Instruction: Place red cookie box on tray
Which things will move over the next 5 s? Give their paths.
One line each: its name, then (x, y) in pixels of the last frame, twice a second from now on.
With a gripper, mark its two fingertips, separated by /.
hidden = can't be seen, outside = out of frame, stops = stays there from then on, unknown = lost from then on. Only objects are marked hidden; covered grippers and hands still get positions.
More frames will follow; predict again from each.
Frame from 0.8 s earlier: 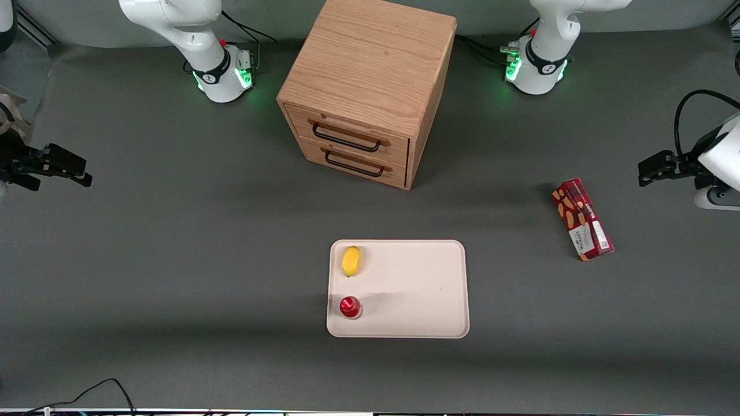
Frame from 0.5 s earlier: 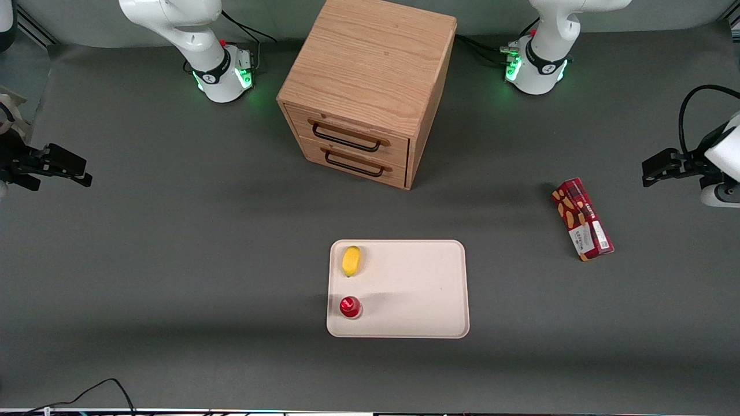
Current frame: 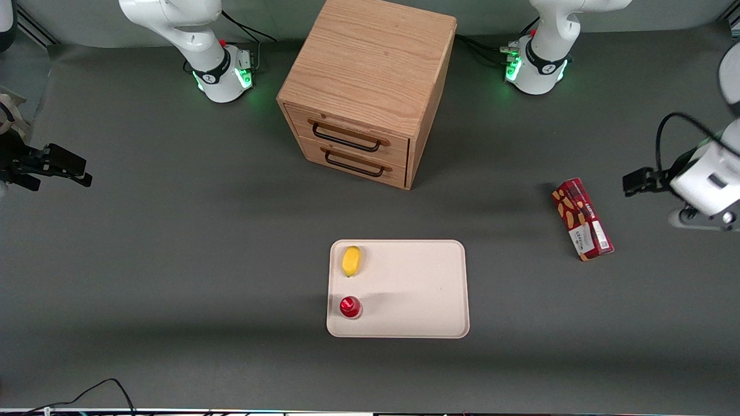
red cookie box: (583, 220) (583, 220) (583, 220) (583, 220) (585, 215) (611, 186) (574, 180) (533, 174) (486, 214) (454, 254) (442, 270)
gripper: (628, 192)/(678, 194) (601, 216)/(642, 215) (587, 221)/(623, 220) (583, 226)/(606, 224) (586, 224)/(592, 223) (613, 196)/(619, 196) (654, 154)/(661, 154) (556, 164)/(563, 163) (482, 233)/(488, 232) (452, 265)/(458, 263) (447, 284)/(452, 283)

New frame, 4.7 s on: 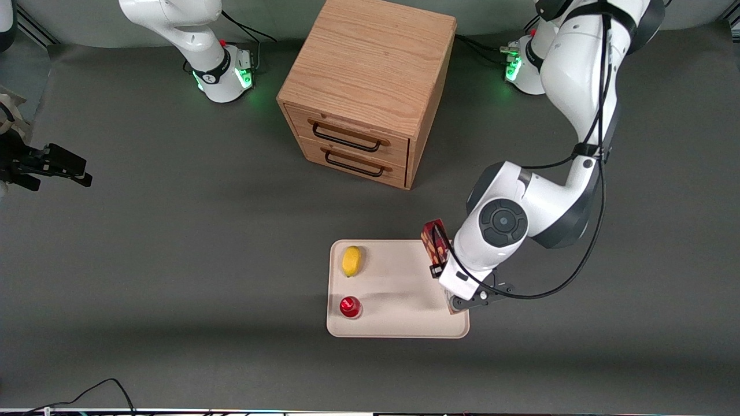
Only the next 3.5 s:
red cookie box: (444, 266) (441, 273) (438, 281) stops
gripper: (449, 275)/(454, 274) (444, 286)/(450, 285) (439, 291)/(444, 290) (432, 292)/(450, 288) (430, 289)/(462, 281) (456, 250)/(494, 241) (521, 194)/(568, 191) (625, 160)/(678, 163)

